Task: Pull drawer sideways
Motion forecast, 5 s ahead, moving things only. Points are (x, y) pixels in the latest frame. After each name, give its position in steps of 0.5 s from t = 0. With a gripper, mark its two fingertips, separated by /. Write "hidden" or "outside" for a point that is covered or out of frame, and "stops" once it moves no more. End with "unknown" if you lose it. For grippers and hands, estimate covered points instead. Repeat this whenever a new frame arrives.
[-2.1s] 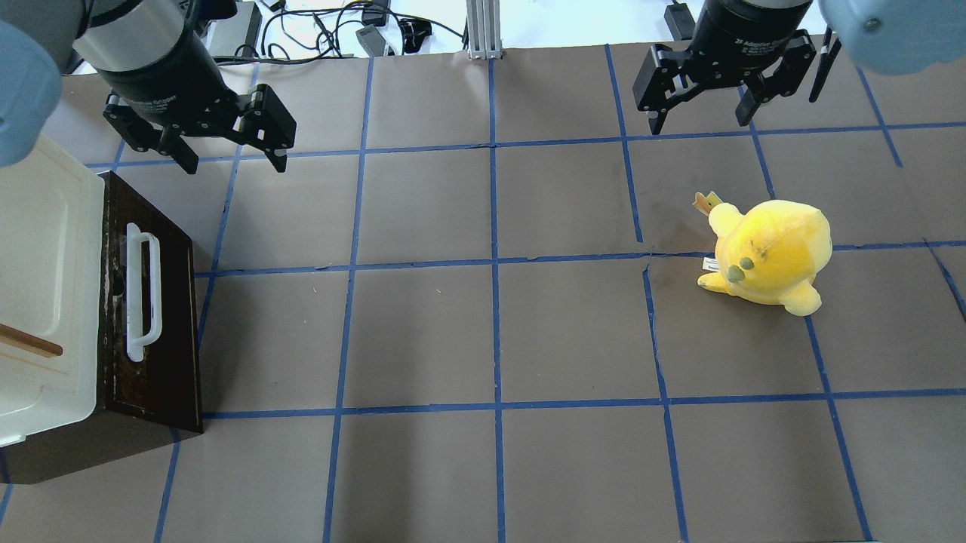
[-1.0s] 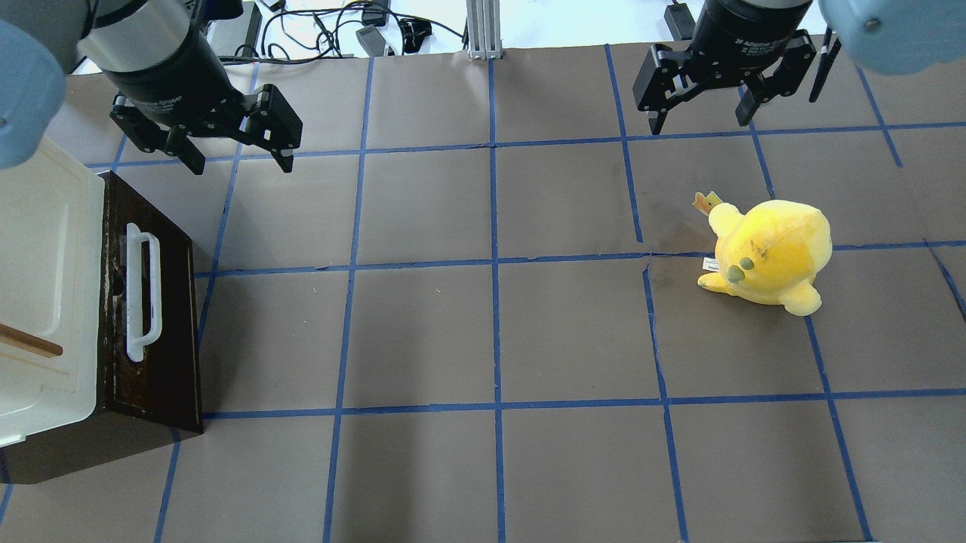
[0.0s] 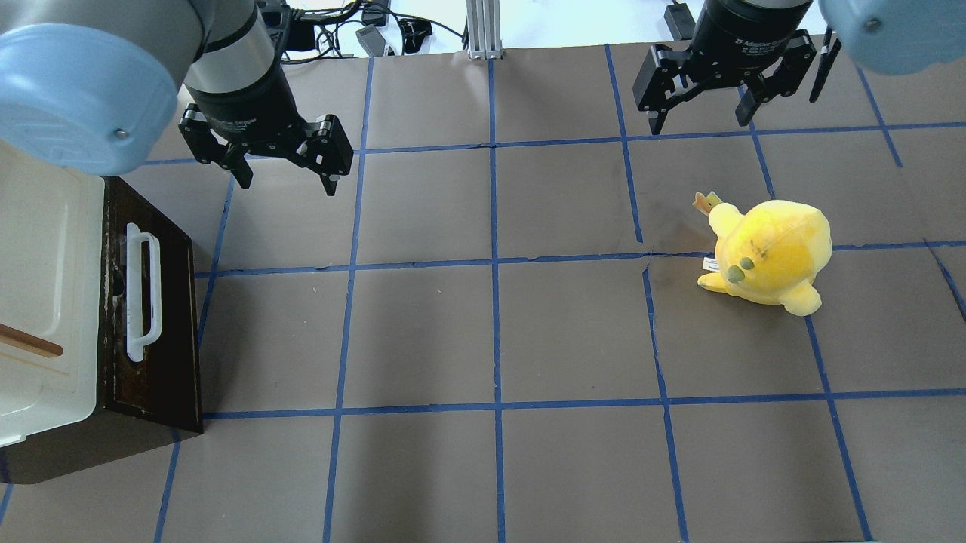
robot's left gripper: (255, 182)/(332, 185) (255, 219)/(328, 232) (220, 247)/(281, 277) (196, 257)/(244, 294) (166, 251)/(210, 290) (139, 250)/(180, 292) (141, 254)/(178, 293) (138, 265)/(168, 293) (136, 266)/(168, 293) (143, 278)/(156, 289) (145, 279)/(156, 288)

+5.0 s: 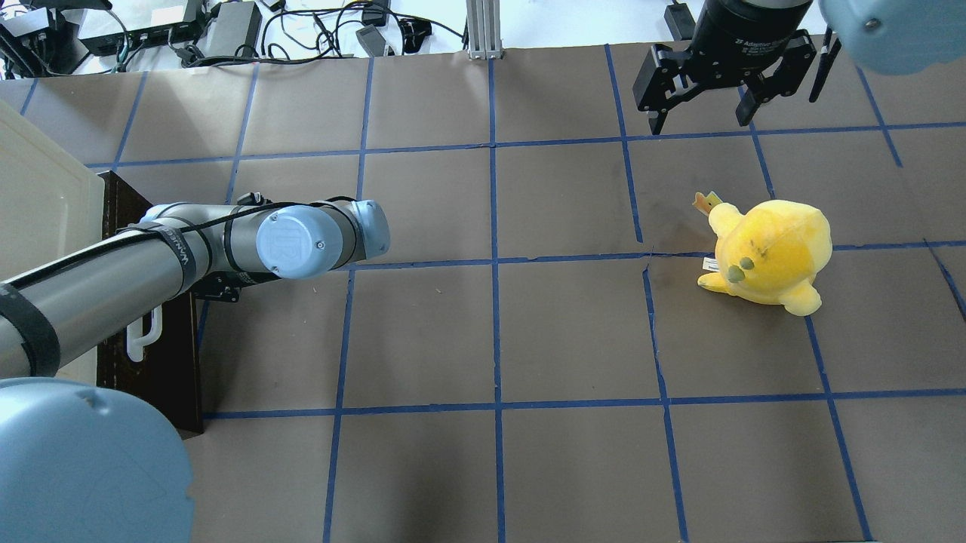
dark wooden drawer with white handle: (94, 299) (95, 299) (100, 299) (107, 297) (115, 297) (119, 297) (128, 296) (133, 296) (142, 295) (150, 294) (156, 293)
robot's left gripper: (145, 279)/(156, 288) (146, 276)/(157, 285) (151, 274)/(161, 283) (158, 272)/(169, 282) (168, 271)/(177, 281) (174, 267)/(184, 276) (182, 261)/(192, 270) (187, 260)/(196, 270) (194, 256)/(203, 266) (203, 253)/(212, 263) (211, 250)/(220, 260)

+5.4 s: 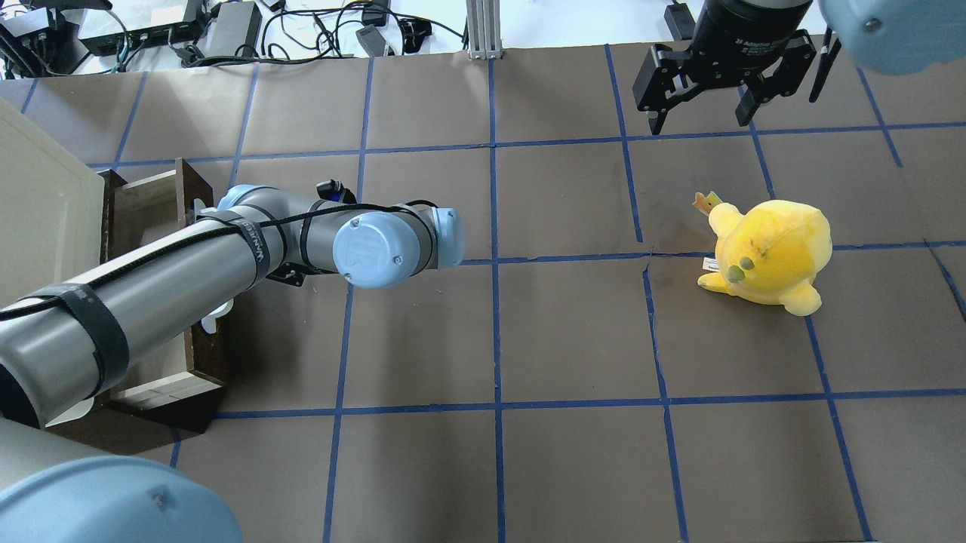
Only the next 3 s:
robot's left gripper: (215, 249)/(223, 259) (212, 245)/(227, 262) (208, 231)/(242, 271) (206, 220)/(257, 260) (210, 190)/(284, 228) (192, 212)/(280, 228) (188, 190)/(271, 191)

